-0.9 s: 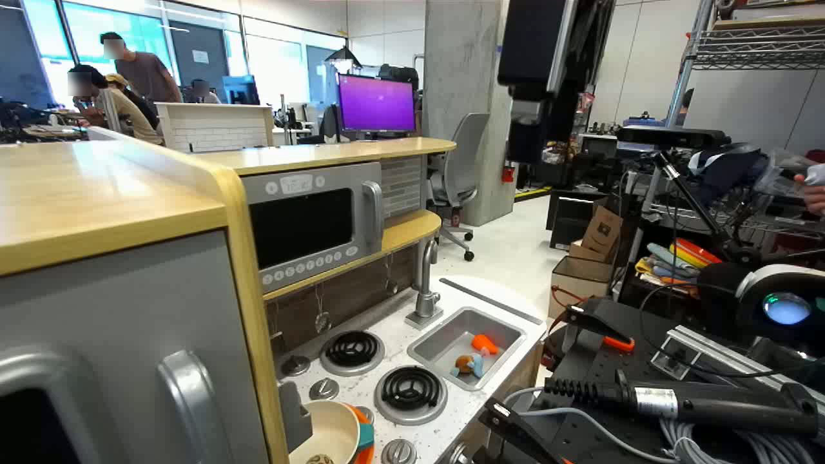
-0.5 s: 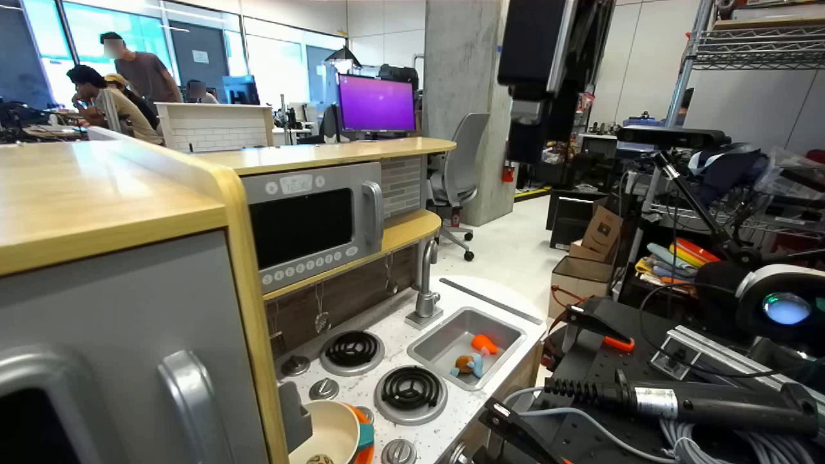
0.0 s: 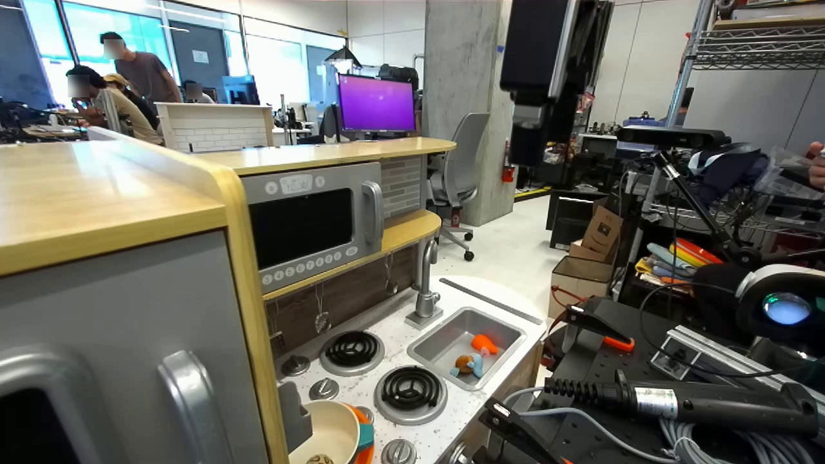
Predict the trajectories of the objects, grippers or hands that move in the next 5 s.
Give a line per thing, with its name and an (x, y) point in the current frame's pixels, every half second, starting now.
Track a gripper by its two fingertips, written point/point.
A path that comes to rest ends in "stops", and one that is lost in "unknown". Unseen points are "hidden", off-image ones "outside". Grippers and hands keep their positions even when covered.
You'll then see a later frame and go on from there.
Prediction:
gripper: (554, 140)/(525, 162) (543, 178)/(520, 197) (500, 190)/(471, 207) (460, 208)/(427, 223) (432, 231)/(397, 246) (415, 266)/(381, 282) (410, 277)/(373, 295) (406, 278)/(367, 295) (388, 301)/(344, 323) (388, 302)/(341, 322) (389, 322)/(343, 346)

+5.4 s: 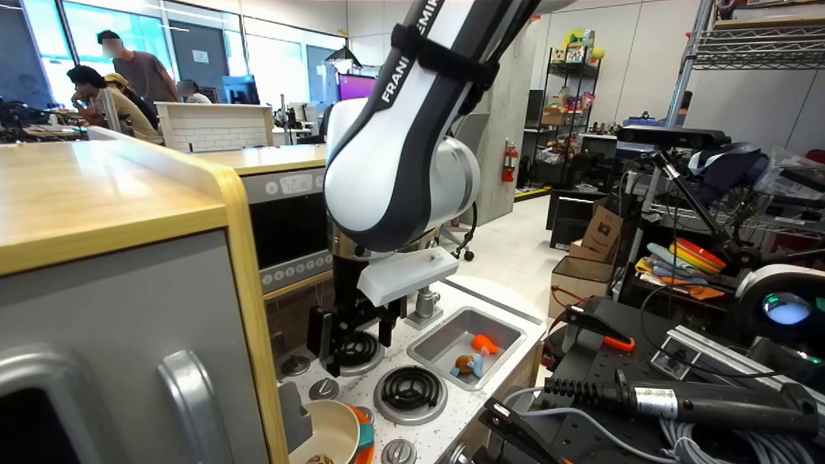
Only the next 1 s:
gripper: (383, 344)/(336, 371) (383, 361)/(338, 390) (382, 370)/(338, 401)

